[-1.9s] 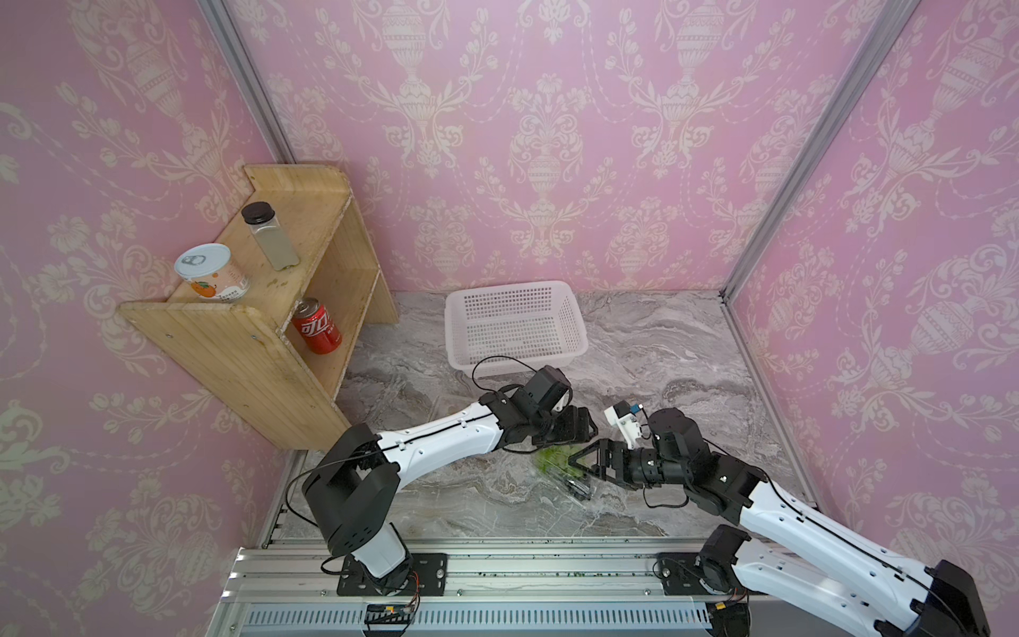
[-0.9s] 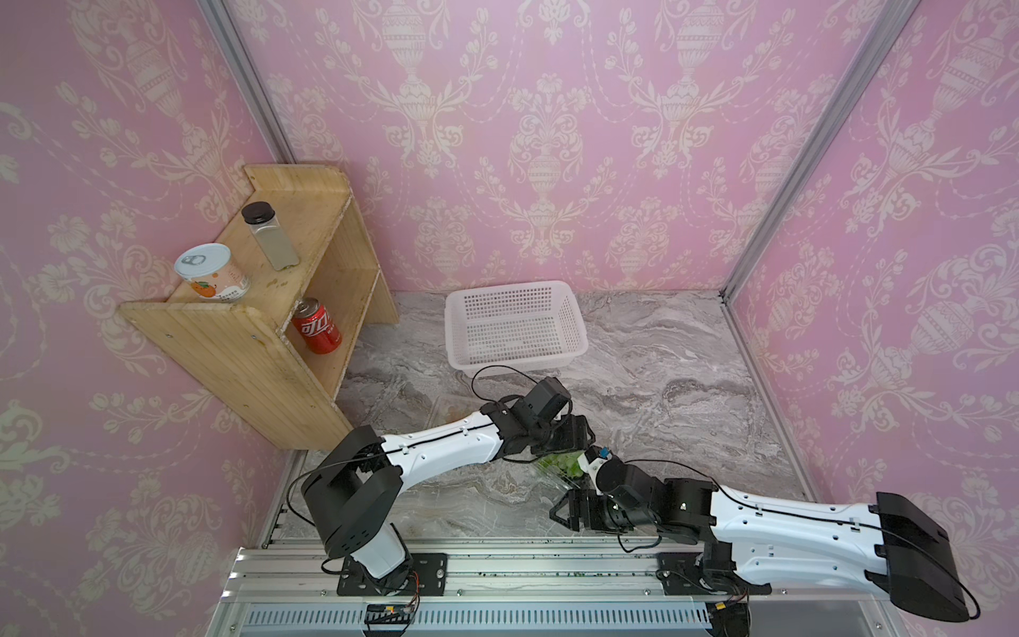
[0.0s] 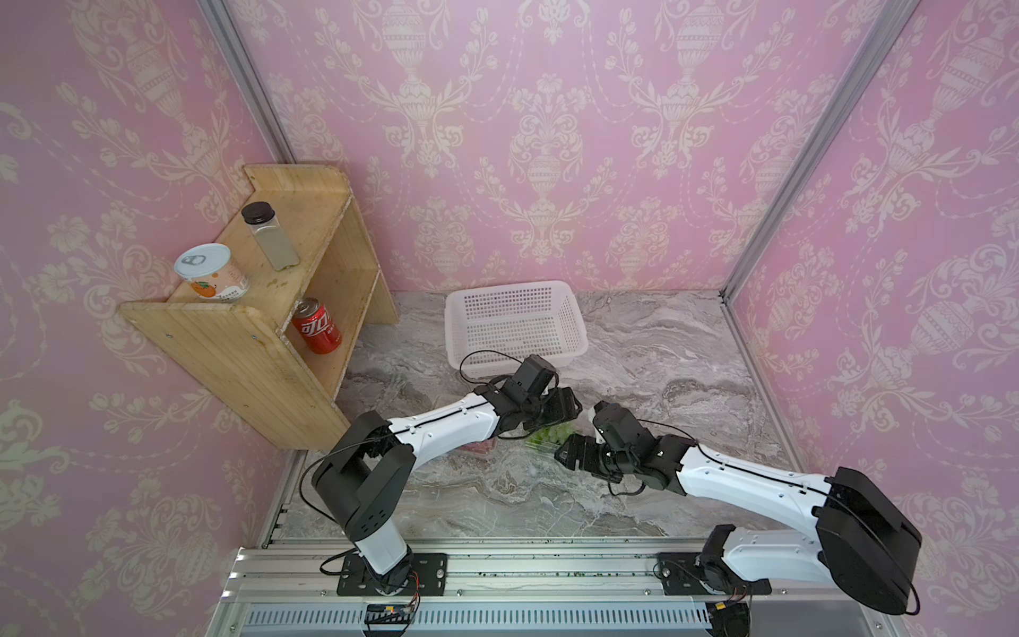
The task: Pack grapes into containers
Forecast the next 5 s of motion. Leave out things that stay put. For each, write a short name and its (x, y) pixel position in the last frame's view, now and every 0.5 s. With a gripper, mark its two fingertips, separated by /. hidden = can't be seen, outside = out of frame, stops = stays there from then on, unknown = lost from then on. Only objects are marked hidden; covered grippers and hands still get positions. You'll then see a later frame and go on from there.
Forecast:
robot's right gripper: (556, 455)/(585, 464) (572, 431)/(601, 443) (597, 459)/(614, 474) (601, 453)/(607, 462) (598, 441)/(604, 448) (597, 439)/(601, 445) (599, 442)/(604, 449) (597, 445)/(602, 452) (593, 442)/(598, 449) stops

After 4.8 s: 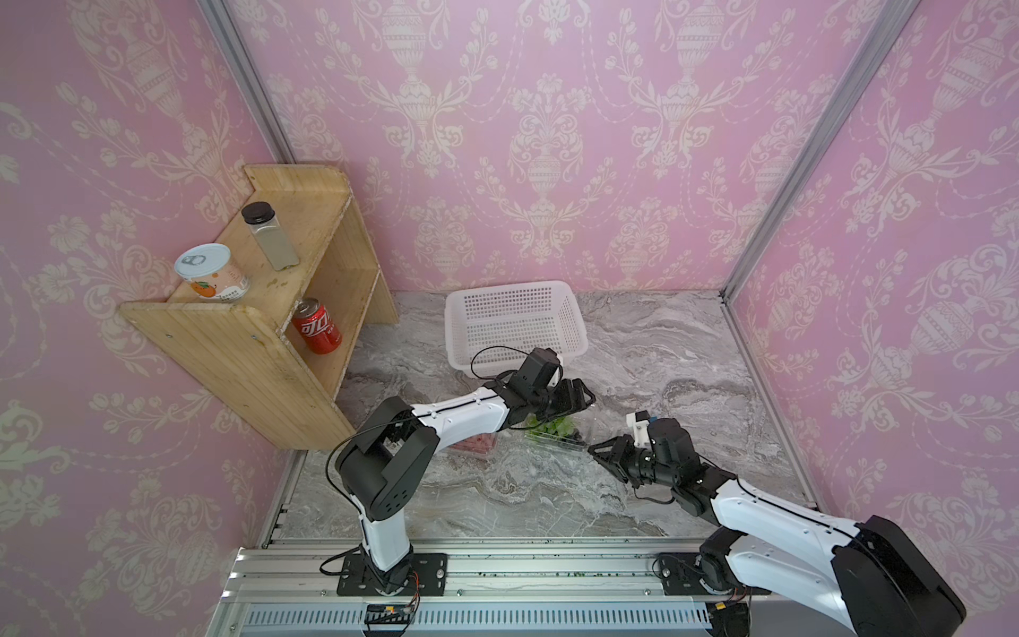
robot's left gripper: (569, 408)/(594, 399) (570, 409)/(594, 400) (570, 408)/(594, 399) (570, 409)/(594, 400) (570, 409)/(594, 400) (570, 409)/(594, 400) (570, 409)/(594, 400) (570, 409)/(594, 400) (545, 403)/(572, 393) (510, 414)/(539, 404) (514, 417)/(542, 407)
robot's right gripper: (589, 449)/(594, 456) (585, 450)/(591, 457) (586, 449)/(591, 455) (585, 446)/(589, 452) (587, 444)/(592, 449) (588, 442)/(592, 447) (589, 439)/(591, 441) (592, 433)/(596, 438) (596, 429)/(602, 435) stops

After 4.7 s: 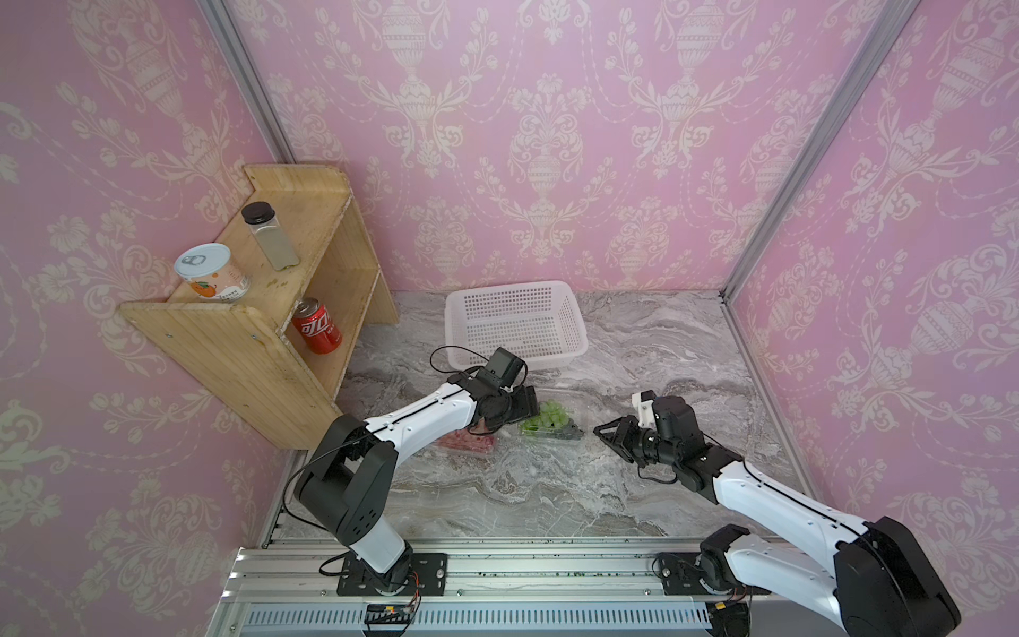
clear container of green and dark grapes: (551, 420) (556, 420) (586, 419) (592, 419) stops
robot's left gripper: (509, 418)/(538, 409) (520, 416)/(548, 406) (555, 401)/(582, 392) (538, 407)/(565, 397) (537, 416)/(549, 410) (556, 415)/(566, 410) (554, 423)/(563, 417) stops
robot's right gripper: (595, 430)/(600, 436) (601, 424)/(607, 430) (608, 421)/(613, 428) (611, 423)/(617, 431) (608, 412)/(614, 420) (604, 410)/(610, 418) (604, 409)/(609, 417) (603, 409)/(609, 417) (602, 410)/(608, 417) stops

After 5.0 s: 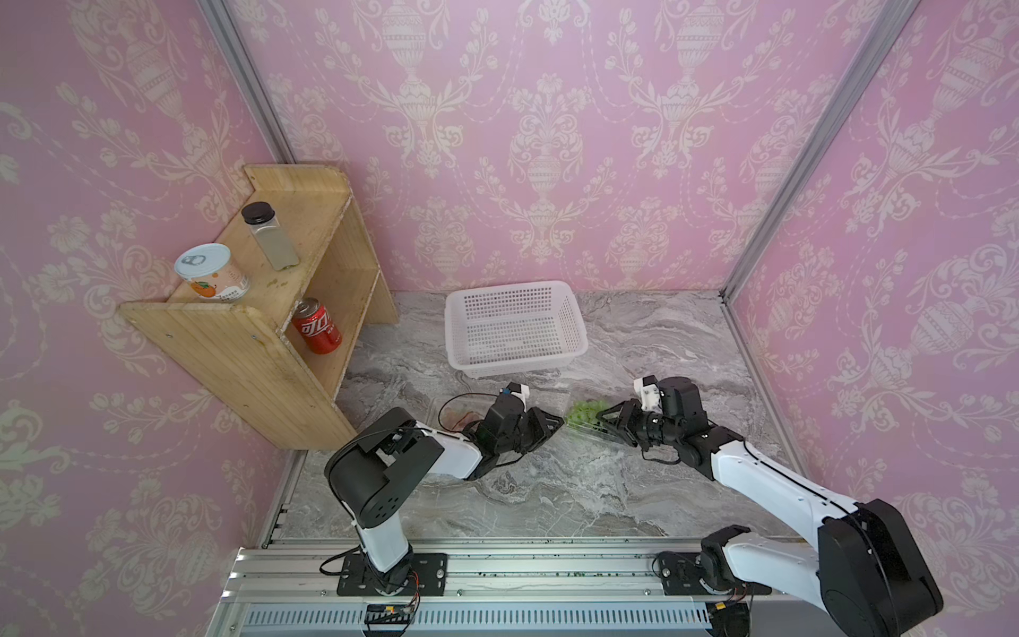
robot's left gripper: (559, 425)/(563, 421) (561, 422)/(564, 420) (564, 422)/(566, 420) (565, 421)/(568, 419) (567, 421)/(570, 418) (570, 419)/(572, 418) (567, 423)/(572, 418) (564, 402)/(576, 394) (483, 396)/(510, 383) (447, 459)/(475, 438) (459, 456)/(483, 433)
robot's right gripper: (597, 415)/(603, 422) (595, 417)/(601, 424) (594, 416)/(600, 423) (593, 415)/(599, 422) (593, 415)/(599, 422) (593, 415)/(598, 422) (593, 415)/(598, 422) (591, 403)/(603, 414) (599, 404)/(628, 419) stops

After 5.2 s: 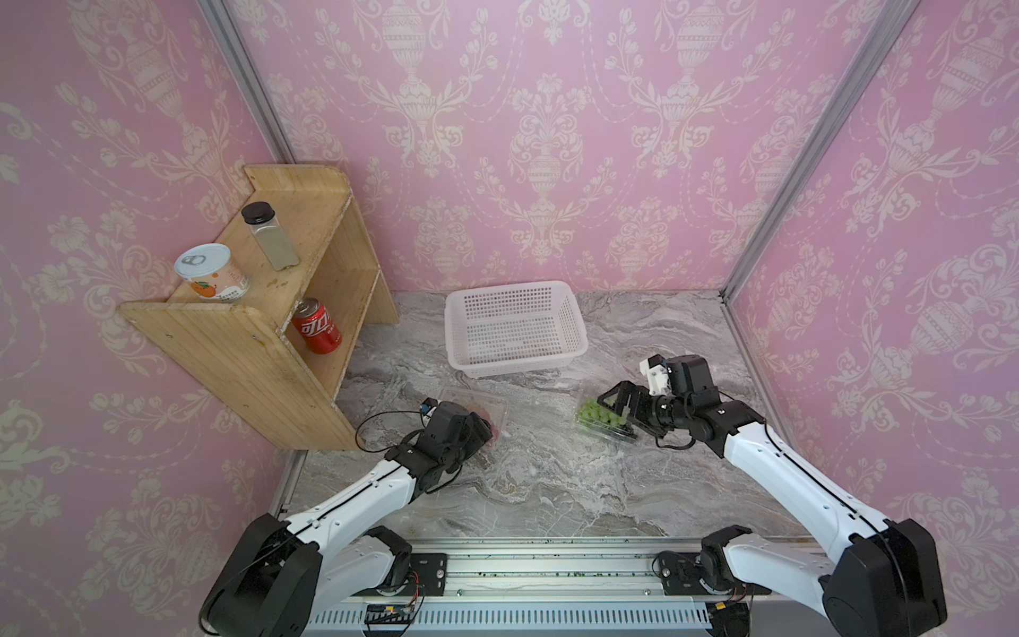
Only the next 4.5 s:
clear container of red grapes: (468, 424) (479, 412) stops
robot's left gripper: (464, 447)/(488, 425) (477, 428)/(501, 407) (437, 415)/(471, 397) (377, 409)/(416, 388) (358, 402)/(396, 385) (372, 385)/(410, 374) (388, 380)/(425, 375) stops
robot's right gripper: (599, 400)/(626, 416) (600, 404)/(628, 421) (630, 390)/(660, 408) (669, 386)/(708, 401) (676, 380)/(716, 392) (670, 376)/(708, 386) (656, 374)/(695, 379) stops

